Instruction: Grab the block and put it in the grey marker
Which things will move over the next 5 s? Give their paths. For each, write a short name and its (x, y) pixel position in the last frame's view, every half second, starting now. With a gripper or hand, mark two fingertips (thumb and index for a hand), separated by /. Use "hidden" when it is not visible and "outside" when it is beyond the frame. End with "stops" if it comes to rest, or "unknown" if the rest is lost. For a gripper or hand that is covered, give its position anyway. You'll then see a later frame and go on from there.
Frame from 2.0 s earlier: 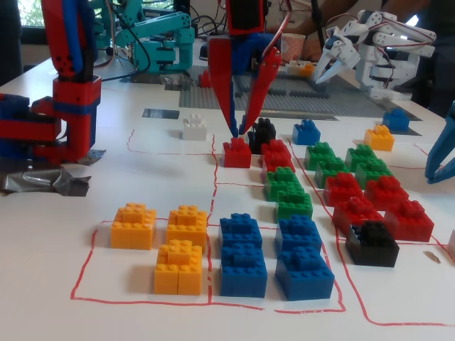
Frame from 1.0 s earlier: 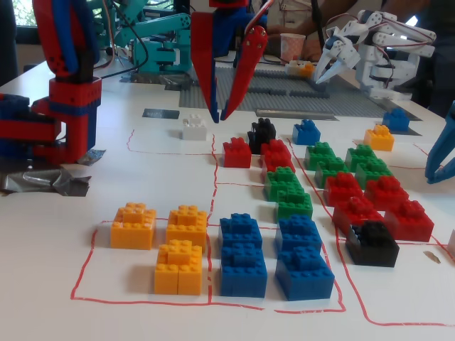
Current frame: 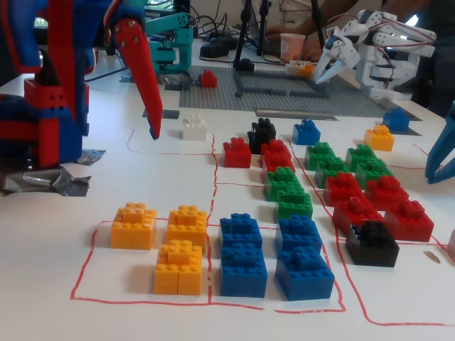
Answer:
left red and blue gripper: (84, 135)/(156, 139) (89, 184)/(163, 183) (89, 201)/(162, 200) (89, 210)/(160, 210) (93, 216)/(160, 217) (100, 217)/(165, 219) (105, 219)/(167, 222) (106, 221)/(167, 225) (107, 223)/(167, 227) (105, 223)/(169, 225) (103, 221)/(168, 223)
human hand: outside outside outside outside (222, 22)/(233, 30) (209, 43)/(219, 55) (201, 55)/(210, 70) outside outside outside outside

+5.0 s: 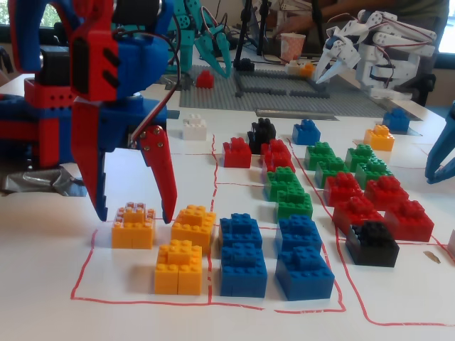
orange block: (134, 226) (134, 226) (132, 226) (167, 177) (201, 129) (235, 80) (202, 63) (190, 78) (178, 93) (166, 107) (166, 107)
left red and blue gripper: (103, 221)/(168, 223) (99, 226)/(160, 229) (107, 233)/(158, 236) (145, 186)/(190, 184) (183, 140)/(223, 133) (221, 93)/(255, 81) (191, 77)/(219, 64) (178, 90)/(205, 78) (166, 103)/(191, 93) (154, 116)/(178, 107) (164, 98)/(186, 90)
white gripper: (314, 80)/(317, 83) (314, 80)/(317, 83) (314, 80)/(317, 83) (314, 80)/(317, 83) (314, 80)/(317, 83) (314, 80)/(317, 83) (314, 80)/(317, 83) (310, 66)/(312, 70) (307, 51)/(308, 56) (304, 36)/(303, 43) outside
teal gripper: (225, 77)/(230, 75) (225, 77)/(230, 75) (225, 77)/(230, 75) (225, 77)/(230, 75) (225, 77)/(230, 75) (225, 77)/(230, 75) (225, 77)/(230, 75) (237, 61)/(241, 59) (250, 45)/(253, 42) (262, 30)/(264, 26) outside

